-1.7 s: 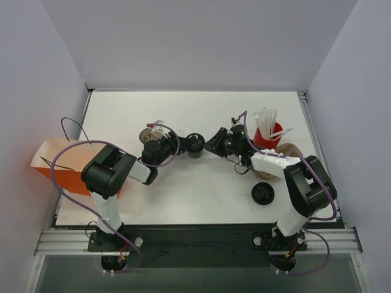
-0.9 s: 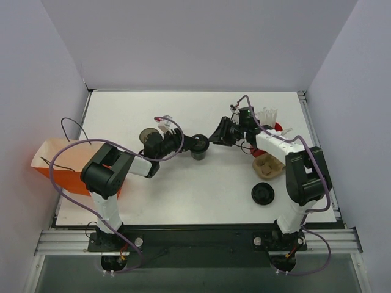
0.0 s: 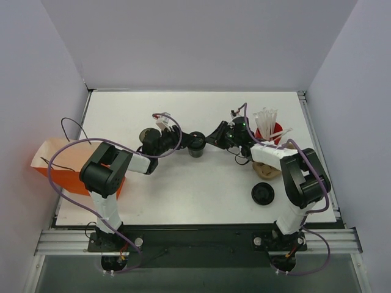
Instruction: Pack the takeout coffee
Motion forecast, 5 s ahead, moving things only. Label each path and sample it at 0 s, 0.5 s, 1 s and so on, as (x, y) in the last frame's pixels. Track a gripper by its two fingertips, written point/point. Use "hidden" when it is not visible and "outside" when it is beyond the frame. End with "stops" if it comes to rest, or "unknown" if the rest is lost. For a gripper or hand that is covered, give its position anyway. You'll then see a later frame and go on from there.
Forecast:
robot's right gripper: (204, 142)/(206, 142) (209, 137)/(211, 138) (209, 138)/(211, 138) (209, 136)/(212, 136) (208, 137)/(208, 137) (206, 135)/(207, 136) (207, 136)/(209, 137) (206, 143)/(208, 144) (208, 142)/(211, 143) (213, 144)/(217, 145) (213, 143)/(217, 144)

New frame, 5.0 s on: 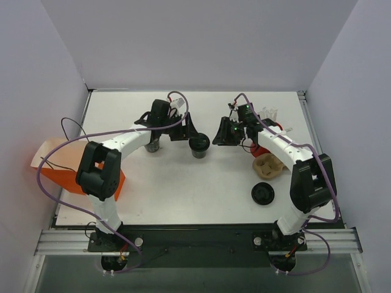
black lidded coffee cup: (199, 145) (199, 145) (199, 144) (199, 141) (212, 126) (230, 124) (234, 123) stops
orange paper bag: (78, 168) (78, 168) (78, 168) (78, 168) (78, 168) (78, 168) (78, 168) (78, 168) (78, 168) (82, 167) (117, 168)
robot's left gripper: (188, 138)/(200, 136) (175, 132)/(189, 132) (152, 146)/(167, 150) (146, 155)/(162, 160) (145, 154)/(161, 159) (143, 153)/(160, 158) (134, 151)/(155, 155) (100, 130)/(124, 132) (100, 160)/(120, 162) (110, 163)/(115, 164) (129, 157)/(129, 157)
robot's right gripper: (213, 143)/(217, 144) (209, 135)/(215, 135) (205, 138)/(211, 138) (206, 140)/(206, 140) (223, 118)/(223, 118) (241, 119)/(241, 119) (238, 115)/(243, 116) (226, 114)/(237, 115) (221, 134)/(232, 134) (221, 130)/(231, 131) (229, 121)/(238, 123)

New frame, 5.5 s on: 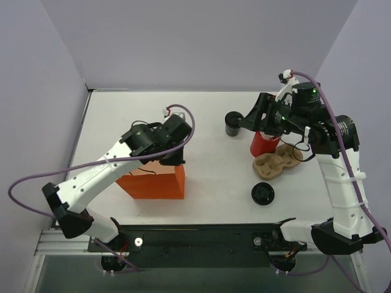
orange paper bag: (151, 173) (170, 165) (176, 164) stops
robot's left gripper: (178, 163)/(178, 163) (200, 156)/(200, 156) (207, 139)/(221, 140) (153, 119)/(177, 120) (120, 135)/(145, 135) (121, 142)/(143, 143) (127, 144)/(148, 146) (125, 143)/(147, 146) (122, 142)/(144, 145) stops
robot's right gripper: (241, 124)/(252, 127) (257, 133)/(269, 136) (258, 134)/(270, 138) (260, 151)/(271, 155) (276, 151)/(283, 157) (281, 155)/(285, 160) (279, 157)/(282, 162) (278, 157)/(282, 163) (278, 156)/(282, 162) (278, 157)/(282, 162) (283, 156)/(287, 161)

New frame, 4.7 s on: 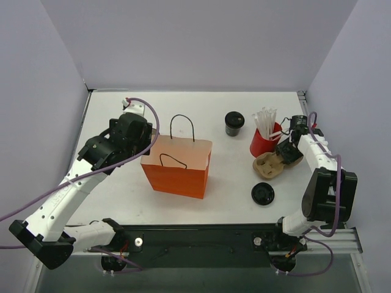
brown pulp cup carrier: (278, 160) (287, 153) (283, 133) (239, 104) (186, 119) (178, 133) (177, 147) (180, 153) (181, 156) hidden hidden
robot's left gripper: (122, 141)/(144, 144) (120, 140)/(143, 142) (121, 138)/(143, 140) (122, 138)/(142, 138) (122, 144)/(140, 141) (123, 150)/(140, 147) (115, 152)/(133, 148) (113, 155)/(131, 151) (111, 157)/(129, 153) (110, 161)/(127, 157) (108, 161)/(127, 157)
robot's right gripper: (279, 156)/(283, 161) (287, 155)/(291, 159) (292, 134)/(297, 139) (233, 89)/(240, 89) (182, 121)/(186, 116) (175, 136)/(177, 129) (175, 151)/(176, 144) (178, 158)/(180, 151) (179, 164)/(180, 158) (182, 171)/(184, 165) (183, 172)/(187, 160)

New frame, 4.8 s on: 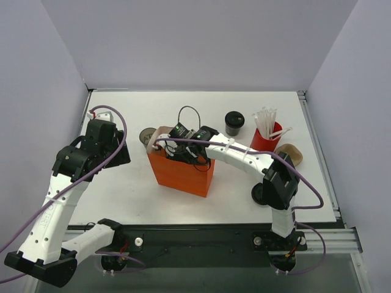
orange paper bag: (181, 162) (181, 162) (181, 162) (181, 162) (181, 163) (181, 167) (181, 170) (179, 172) (176, 173) (173, 174) (172, 174)
robot's left gripper: (108, 161)/(126, 157) (111, 156)/(135, 153) (136, 134)/(153, 136) (149, 137)/(161, 139) (150, 139)/(158, 140) (154, 144)/(154, 144) (150, 159)/(150, 159) (145, 158)/(145, 158) (143, 163)/(143, 163) stops
robot's right gripper: (183, 173)/(187, 163) (181, 161)/(187, 149) (187, 138)/(197, 127) (198, 131)/(210, 122) (205, 125)/(218, 117) (226, 108)/(241, 106) (229, 117)/(247, 113) (225, 113)/(242, 107) (225, 114)/(240, 107) (224, 121)/(239, 114) (228, 120)/(243, 114)

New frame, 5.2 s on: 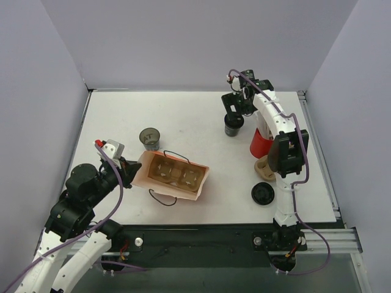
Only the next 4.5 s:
black lidded coffee cup: (234, 123) (234, 123) (234, 123) (234, 123) (233, 118) (217, 120) (200, 123) hidden hidden hidden
orange paper bag: (172, 175) (171, 174) (170, 174) (169, 173) (169, 173) (170, 171) (172, 168) (173, 168) stops
robot's left gripper: (140, 163)/(140, 163) (139, 165)/(139, 165) (138, 165)/(138, 165) (137, 166)/(137, 166) (137, 165)/(137, 165) (138, 166)/(138, 166) (143, 165)/(143, 165) (145, 159)/(145, 159) (148, 160)/(148, 160) (149, 158)/(149, 158)
robot's right gripper: (229, 119)/(244, 114) (227, 118)/(242, 113) (227, 121)/(242, 116) (227, 121)/(240, 117) (226, 118)/(239, 113) (216, 115)/(231, 105) (199, 135)/(211, 116) (176, 163)/(183, 142) (173, 178)/(176, 157) (171, 176)/(174, 155)

